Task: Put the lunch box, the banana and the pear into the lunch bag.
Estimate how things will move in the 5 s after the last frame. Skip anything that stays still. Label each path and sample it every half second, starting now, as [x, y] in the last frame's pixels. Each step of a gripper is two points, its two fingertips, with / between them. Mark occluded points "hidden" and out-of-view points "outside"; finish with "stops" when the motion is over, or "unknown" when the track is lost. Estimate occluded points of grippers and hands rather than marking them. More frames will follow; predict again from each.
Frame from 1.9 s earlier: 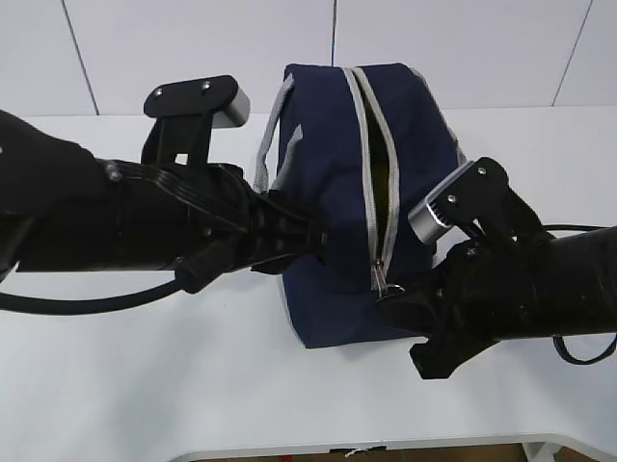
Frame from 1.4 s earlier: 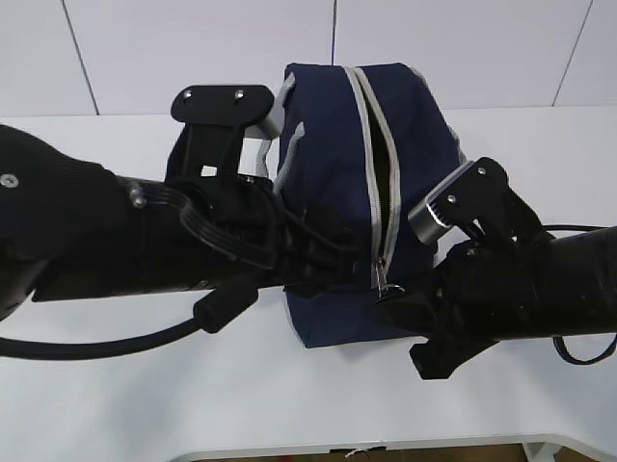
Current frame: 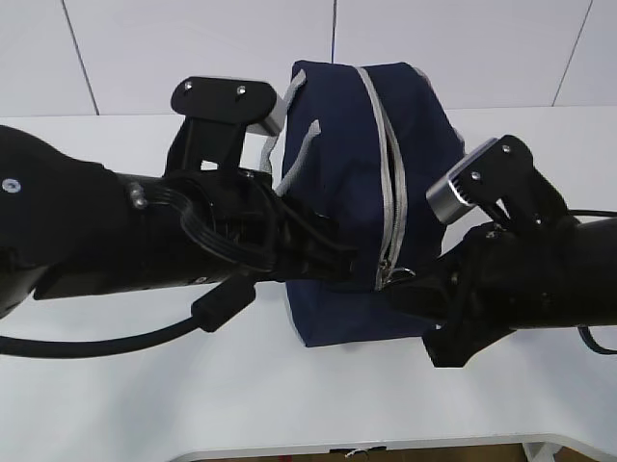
navy and white lunch bag: [366, 201] [366, 201] [365, 201] [365, 201] [365, 202] [365, 203] [365, 204] [366, 206] [367, 211] stops
robot's left gripper: [353, 245]/[353, 245] [352, 244]/[352, 244] [352, 243]/[352, 243] [352, 243]/[352, 243] [353, 246]/[354, 246] [354, 249]/[354, 249] [359, 260]/[359, 260] [366, 278]/[366, 278] [372, 301]/[372, 301] [374, 309]/[374, 309] [372, 311]/[372, 311]
robot's right gripper: [389, 296]/[390, 295] [399, 272]/[400, 271] [413, 228]/[414, 226] [397, 170]/[399, 169] [400, 136]/[401, 135] [383, 85]/[385, 84] [391, 54]/[393, 53] [370, 45]/[371, 45] [350, 50]/[352, 50] [340, 52]/[341, 52] [355, 68]/[356, 67]

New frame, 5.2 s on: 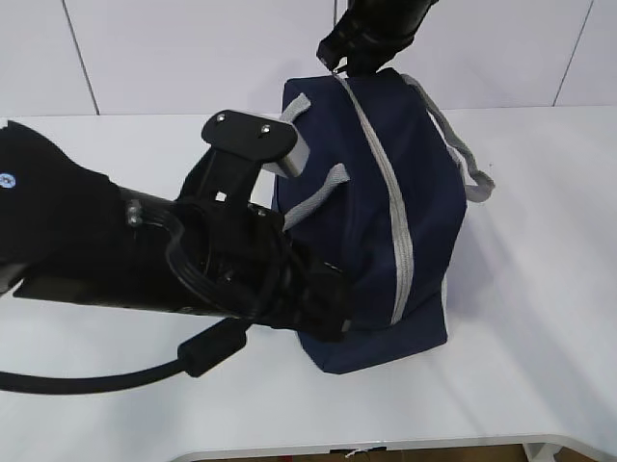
navy and white lunch bag: [370, 215] [376, 209] [392, 210] [390, 222] [360, 224] [349, 221] [347, 218] stops
robot's left gripper: [357, 299]/[357, 299] [324, 271]/[324, 271] [317, 252]/[317, 252] [274, 217]/[275, 217] [242, 163]/[242, 163] [236, 141]/[236, 141] [236, 141]/[236, 141] [238, 145]/[238, 145] stops
robot's right gripper: [359, 75]/[360, 75] [389, 66]/[390, 65] [444, 74]/[445, 73] [476, 120]/[477, 119] [477, 182]/[478, 182] [467, 181]/[468, 180] [475, 164]/[476, 164] [500, 164]/[502, 164] [462, 173]/[464, 174] [477, 167]/[479, 168] [491, 162]/[492, 163]

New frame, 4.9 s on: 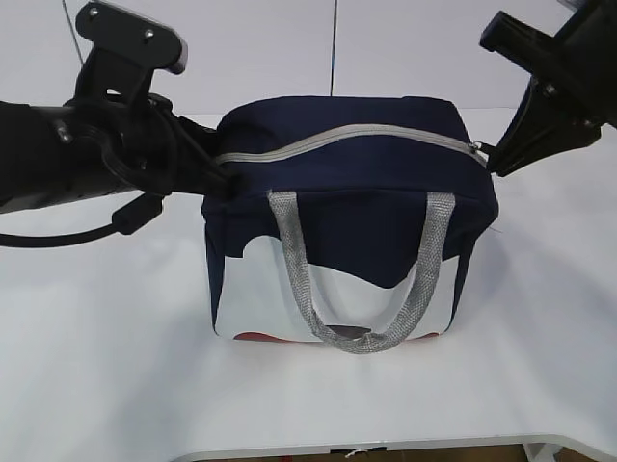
robot's left gripper: [238, 146]/[238, 146] [220, 155]/[220, 155] [215, 152]/[215, 152] [222, 84]/[226, 88] [299, 89]/[321, 129] [389, 72]/[407, 114] [410, 167]/[406, 212] [405, 153]/[402, 191] [394, 181]/[393, 183] [390, 182]/[390, 184] [386, 184]/[385, 186]
robot's right gripper: [490, 162]/[492, 163] [502, 164]/[504, 165] [519, 167]/[521, 167] [489, 169]/[490, 170] [482, 171]/[484, 172] [482, 171]/[484, 171] [482, 171]/[484, 171] [482, 170]/[484, 171] [480, 170]/[482, 171] [474, 150]/[476, 151] [489, 150]/[491, 151]

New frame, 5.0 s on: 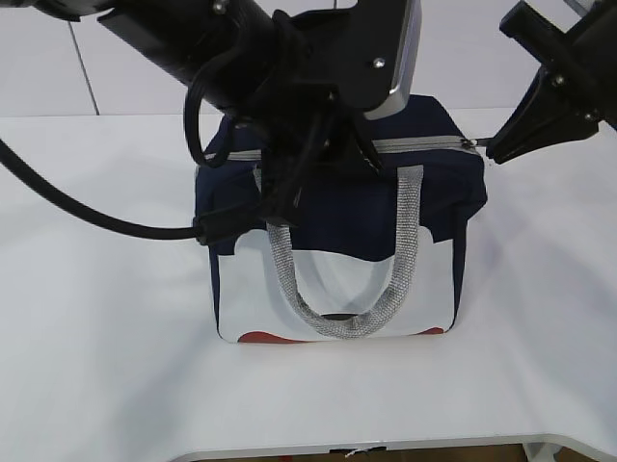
navy and white lunch bag: [338, 218] [338, 218] [334, 218] [332, 218] [331, 219] [329, 220] [329, 221] [328, 221] stops
robot's left gripper: [386, 184]/[385, 186] [385, 184]/[385, 186] [371, 180]/[371, 181] [364, 172]/[364, 174] [365, 172]/[364, 174] [356, 170]/[356, 172] [356, 170]/[356, 172] [355, 171]/[355, 173] [352, 176]/[352, 177] stops
robot's right gripper: [489, 150]/[491, 151] [490, 146]/[492, 147] [482, 141]/[484, 143] [498, 133]/[499, 134] [511, 170]/[512, 172] [498, 220]/[500, 222] [486, 247]/[487, 248] [483, 245]/[484, 246] [476, 239]/[492, 251] [484, 210]/[504, 224] [496, 189]/[517, 203]

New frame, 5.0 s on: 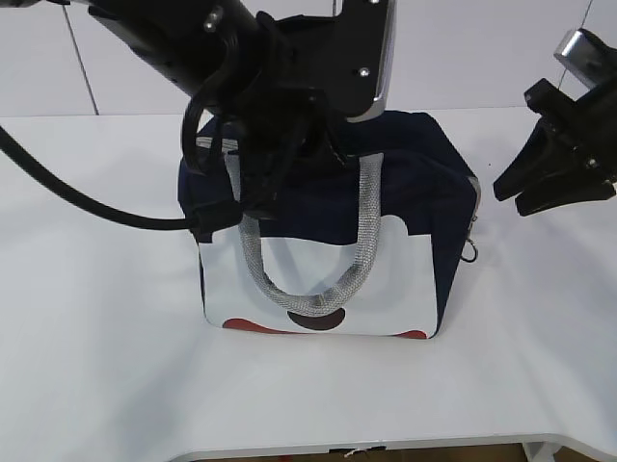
robot's left gripper: [349, 175]/[349, 177] [348, 176]/[348, 178] [348, 176]/[348, 178] [343, 169]/[334, 218] [322, 139]/[310, 200] [263, 102]/[245, 160] [133, 25]/[140, 80] outside outside stops
robot's right gripper: [494, 190]/[515, 205] [549, 189]/[566, 186] [520, 167]/[519, 147] [520, 167]/[518, 146] [516, 164]/[515, 143] [518, 158]/[517, 137] [560, 98]/[564, 78] outside outside outside outside

